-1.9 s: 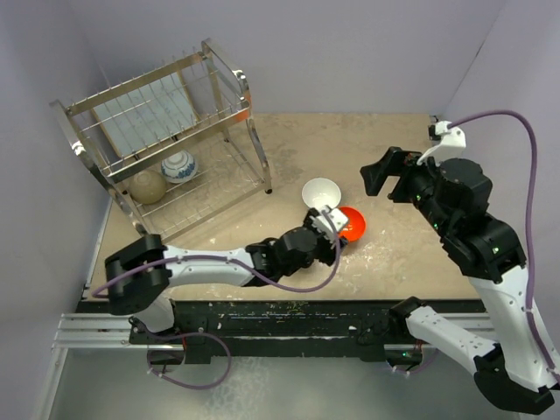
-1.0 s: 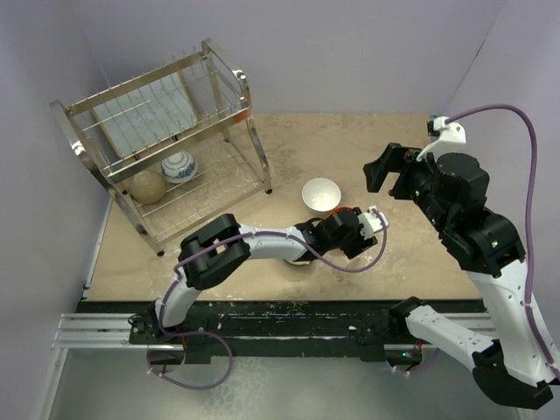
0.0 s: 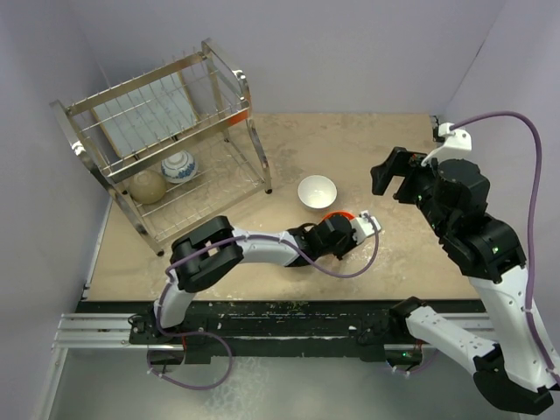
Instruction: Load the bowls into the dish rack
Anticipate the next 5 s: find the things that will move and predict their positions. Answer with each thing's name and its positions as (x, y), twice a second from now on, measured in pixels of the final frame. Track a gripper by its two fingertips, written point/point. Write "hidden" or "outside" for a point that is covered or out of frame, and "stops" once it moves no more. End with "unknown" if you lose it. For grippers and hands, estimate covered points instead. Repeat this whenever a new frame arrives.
orange bowl: (339, 227) (316, 210) (282, 201) (247, 180) (237, 179) (232, 161) (230, 158) (226, 162) (220, 167) (216, 173) (215, 173)
robot's left gripper: (353, 241)/(353, 241) (346, 233)/(346, 234) (291, 199)/(292, 199) (250, 169)/(250, 169) (237, 166)/(237, 166) (232, 147)/(232, 147) (229, 143)/(229, 143) (221, 155)/(223, 151) (205, 173)/(209, 163) (193, 179)/(202, 162) (198, 181)/(198, 180)
robot's right gripper: (375, 167)/(412, 171) (377, 168)/(414, 173) (368, 176)/(403, 178) (361, 181)/(395, 181) (357, 182)/(391, 181) (354, 183)/(388, 181) (350, 183)/(383, 181) (348, 184)/(382, 182) (348, 187)/(382, 185) (348, 189)/(381, 186) (349, 194)/(381, 192)

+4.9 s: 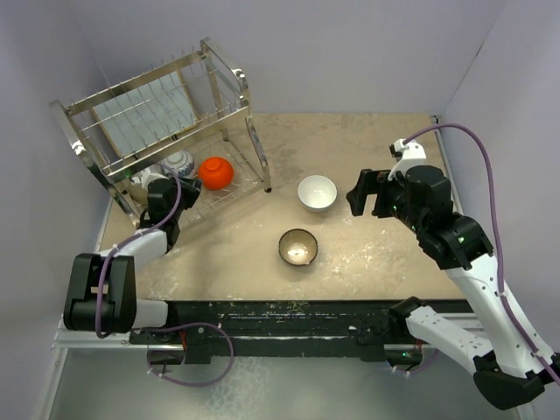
orange bowl: (215, 173) (215, 171) (214, 159) (211, 151) stops
robot's left gripper: (197, 183)/(199, 179) (211, 185)/(211, 185) (220, 166)/(220, 166) (221, 156)/(221, 156) (222, 161)/(226, 158) (219, 177)/(225, 173) (244, 197)/(250, 196) (280, 211)/(296, 219) (315, 186)/(336, 205) (323, 193)/(339, 212) (325, 200)/(329, 205)
robot's right gripper: (349, 193)/(382, 190) (347, 194)/(380, 191) (346, 193)/(379, 190) (348, 193)/(380, 190) (350, 193)/(383, 191) (351, 196)/(384, 193) (351, 198)/(383, 196) (353, 189)/(386, 188) (362, 167)/(397, 168) stops

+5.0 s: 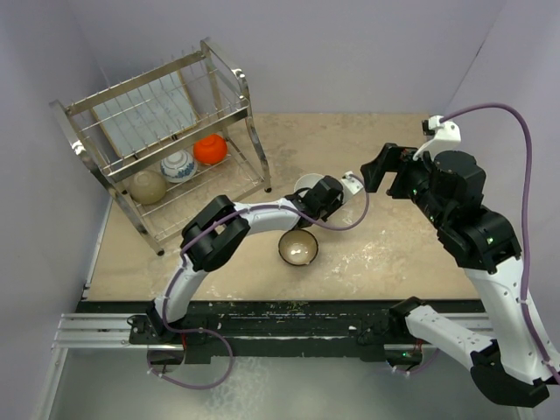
white bowl: (313, 191) (310, 197) (294, 200) (260, 211) (253, 201) (243, 192) (236, 176) (235, 169) (231, 168) (224, 166) (218, 166)
robot's left gripper: (325, 201)/(328, 204) (326, 207)/(327, 209) (317, 201)/(319, 202) (274, 205)/(276, 205) (262, 192)/(263, 192) (245, 176)/(245, 176) (236, 165)/(236, 164) (236, 153)/(236, 152) (232, 157)/(232, 156) (226, 153)/(226, 152) (221, 153)/(221, 152)
robot's right gripper: (365, 165)/(400, 167) (367, 166)/(403, 168) (376, 168)/(413, 172) (370, 173)/(406, 175) (371, 176)/(407, 178) (372, 178)/(408, 179) (373, 177)/(409, 179) (372, 176)/(408, 178) (370, 175)/(405, 177) (367, 174)/(403, 175) (363, 176)/(399, 178)

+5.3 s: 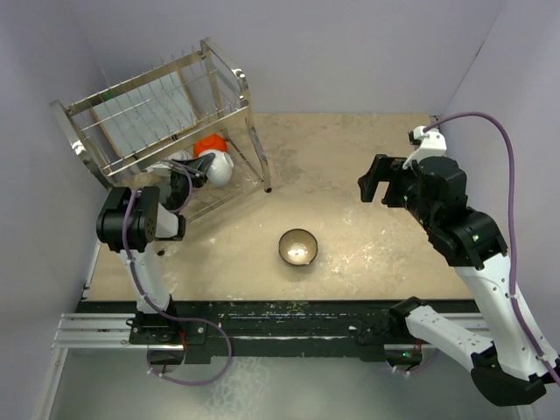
white bowl: (216, 167) (211, 172) (209, 177) (207, 182) (207, 185) (207, 185) (207, 185) (207, 185) (207, 185) (205, 185) (192, 190)
robot's left gripper: (212, 158)/(212, 155) (199, 169)/(198, 163) (194, 176)/(194, 168) (189, 191)/(193, 175) (176, 192)/(186, 170) (184, 188)/(199, 170) (200, 179)/(213, 168) (220, 173)/(230, 165) (220, 169)/(230, 160) (215, 172)/(224, 159) (198, 182)/(207, 167)

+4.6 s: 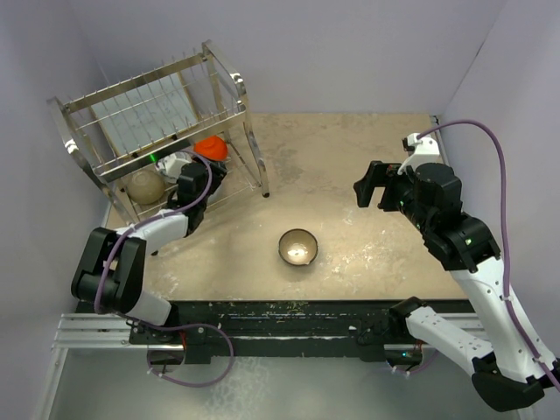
white bowl: (204, 186) (188, 191) (177, 195) stops
dark patterned bowl with beige inside: (298, 247) (298, 247) (298, 247) (298, 247) (298, 247) (298, 247) (298, 247) (298, 247) (298, 247) (294, 247) (283, 235)
robot's left gripper: (211, 174)/(221, 161) (194, 185)/(203, 169) (181, 200)/(191, 182) (178, 203)/(189, 184) (206, 202)/(222, 191) (245, 216)/(262, 218) (297, 239)/(313, 249) (313, 246)/(327, 255) (313, 253)/(322, 259) (313, 255)/(313, 255) (308, 247)/(308, 247)
robot's right gripper: (357, 183)/(391, 182) (357, 185)/(391, 184) (356, 186)/(390, 186) (357, 186)/(390, 186) (357, 186)/(391, 186) (359, 185)/(393, 186) (362, 178)/(396, 180) (366, 178)/(401, 181) stops

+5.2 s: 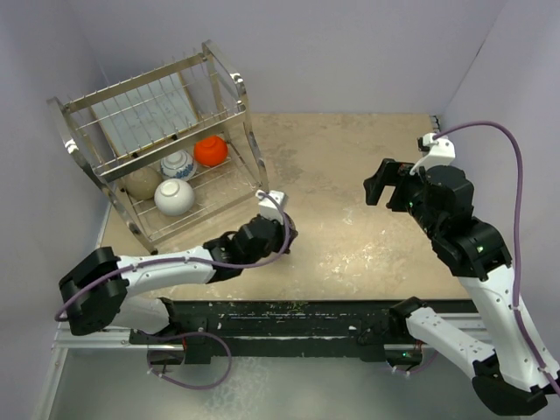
white bowl: (174, 197) (174, 197) (174, 197) (174, 197) (174, 197) (174, 197) (174, 197) (172, 199) (169, 202) (166, 204) (165, 206)
dark patterned bowl with beige inside: (278, 231) (257, 206) (246, 198) (237, 177) (237, 161) (235, 163) (233, 166) (228, 171) (221, 175) (213, 178) (209, 179)
robot's left gripper: (295, 231)/(295, 231) (265, 198)/(266, 198) (250, 186)/(250, 186) (232, 164)/(232, 164) (232, 149)/(232, 149) (231, 152)/(231, 152) (227, 152)/(227, 152) (218, 164)/(217, 163) (198, 169)/(198, 164) (195, 173)/(198, 160) (186, 180)/(194, 159)
robot's right gripper: (368, 180)/(403, 182) (366, 181)/(401, 183) (364, 181)/(399, 183) (362, 180)/(397, 182) (362, 180)/(397, 181) (361, 177)/(395, 179) (359, 179)/(394, 180) (357, 181)/(391, 182) stops

